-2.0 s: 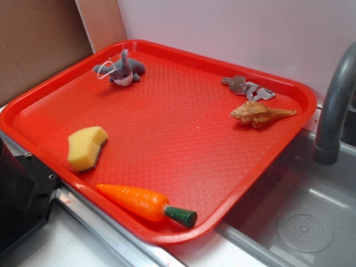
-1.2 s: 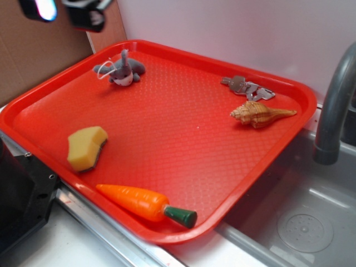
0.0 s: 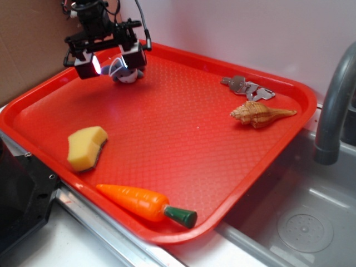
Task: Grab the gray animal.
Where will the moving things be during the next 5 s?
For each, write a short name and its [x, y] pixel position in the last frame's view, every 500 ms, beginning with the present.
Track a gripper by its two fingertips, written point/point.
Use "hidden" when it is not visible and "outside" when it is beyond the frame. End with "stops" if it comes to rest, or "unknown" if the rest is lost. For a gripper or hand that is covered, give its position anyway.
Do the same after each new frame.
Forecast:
robot's right gripper: [96, 77]/[132, 67] [102, 88]/[138, 81] [107, 97]/[143, 93] [113, 96]/[140, 93] [95, 83]/[129, 80] [88, 54]/[125, 46] [105, 48]/[140, 40] [122, 63]/[156, 58] [128, 71]/[161, 69] [132, 72]/[152, 72] [133, 71]/[149, 71]

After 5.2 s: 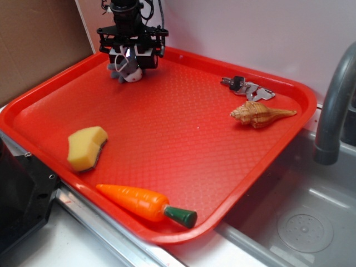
gray plush animal: [126, 66] [125, 69] [124, 71] [123, 72] [123, 72] [123, 72] [123, 72] [122, 74] [117, 75] [111, 76] [106, 77]
robot's right gripper: [133, 71]/[149, 71] [119, 65]/[133, 65] outside outside [73, 8]/[110, 4] [106, 43]/[141, 41] [122, 70]/[156, 72] [121, 74]/[154, 77] [102, 83]/[136, 88] [96, 85]/[123, 89] [99, 85]/[122, 88]

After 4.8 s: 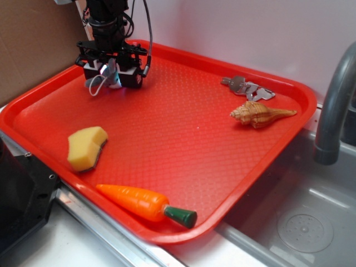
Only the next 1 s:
gray plush animal: [107, 76] [103, 79] [101, 49]
robot's right gripper: [99, 85]/[122, 88] [98, 85]/[121, 89] [102, 56]/[126, 61]

